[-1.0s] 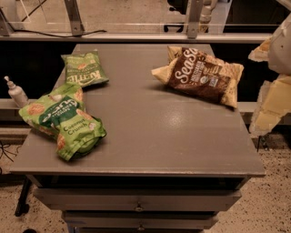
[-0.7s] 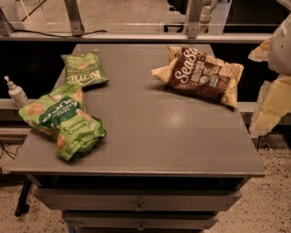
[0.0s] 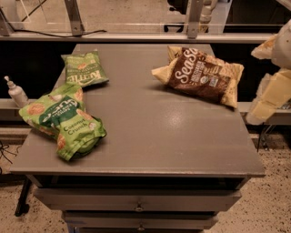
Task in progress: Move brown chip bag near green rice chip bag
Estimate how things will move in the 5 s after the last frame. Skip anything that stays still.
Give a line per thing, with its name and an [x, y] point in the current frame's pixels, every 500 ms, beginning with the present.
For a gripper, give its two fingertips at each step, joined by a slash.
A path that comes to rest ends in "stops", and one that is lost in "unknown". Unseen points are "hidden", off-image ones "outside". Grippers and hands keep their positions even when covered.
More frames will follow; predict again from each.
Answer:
brown sea salt chip bag: [201, 76] [201, 76] [201, 76] [201, 76] [201, 76] [200, 76] [195, 70] [187, 62] [172, 61] [169, 61] [150, 62]
robot gripper: [251, 121]/[252, 53] [231, 106]/[238, 49] [216, 96]/[228, 46] [206, 88]/[218, 46] [201, 80]/[208, 56] [201, 76]/[204, 62] [198, 67]/[201, 58] [195, 56]/[197, 47] [183, 56]/[186, 46] [180, 56]/[183, 46] [162, 55]/[166, 46]

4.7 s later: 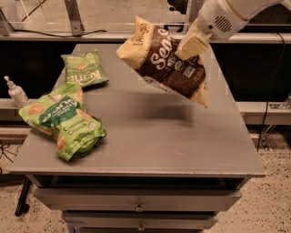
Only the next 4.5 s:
brown sea salt chip bag: [166, 62] [142, 63] [124, 69] [110, 79] [100, 89] [95, 98] [96, 104] stops
green coconut crunch rice chip bag: [64, 120] [64, 120] [64, 120] [64, 120] [61, 122] [57, 124] [54, 127] stops
robot gripper: [177, 56]/[181, 46] [154, 54]/[158, 45] [137, 61]/[141, 51] [123, 72]/[127, 61] [112, 83]/[116, 72] [105, 94]/[110, 83] [104, 102]/[109, 91] [100, 100]/[113, 82] [96, 98]/[117, 74] [93, 96]/[119, 68]

